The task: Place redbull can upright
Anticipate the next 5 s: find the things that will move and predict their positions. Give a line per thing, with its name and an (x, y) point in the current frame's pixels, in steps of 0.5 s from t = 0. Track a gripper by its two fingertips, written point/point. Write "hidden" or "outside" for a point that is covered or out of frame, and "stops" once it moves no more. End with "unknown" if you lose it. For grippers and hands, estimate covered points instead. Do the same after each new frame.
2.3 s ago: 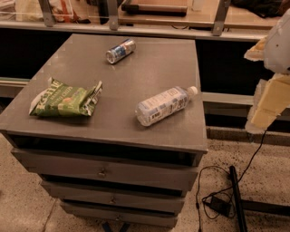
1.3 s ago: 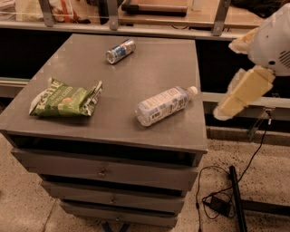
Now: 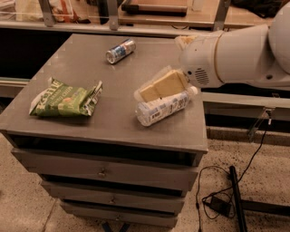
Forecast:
green chip bag: (66, 99) (66, 99) (66, 99) (66, 99) (66, 99) (66, 99) (66, 99) (62, 99) (58, 99) stops
robot gripper: (136, 96)/(176, 40) (124, 102)/(165, 48) (104, 105)/(149, 55) (82, 108)/(132, 62) (80, 111)/(133, 71) (82, 98)/(137, 64) (79, 92)/(136, 64) (73, 87)/(132, 65) (68, 78)/(126, 58) (67, 69)/(124, 51) (70, 61)/(124, 48)

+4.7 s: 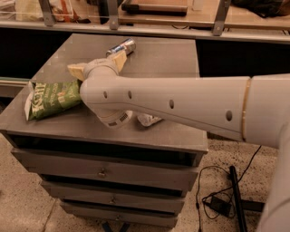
robot gripper: (68, 67)/(124, 50) (70, 59)/(124, 47) (72, 51)/(125, 42) (76, 47)/(126, 42) (79, 43)/(128, 41) (87, 46)/(128, 46) (100, 47)/(123, 48) (108, 43)/(123, 43) (113, 44)/(122, 44) (116, 48)/(124, 48) (120, 55)/(128, 55)

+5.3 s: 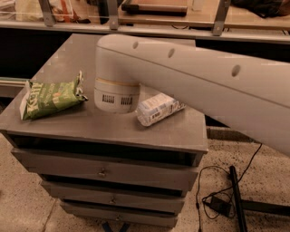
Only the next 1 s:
robot gripper: (123, 60)/(131, 60) (125, 69)/(133, 69) (130, 76)/(138, 76)

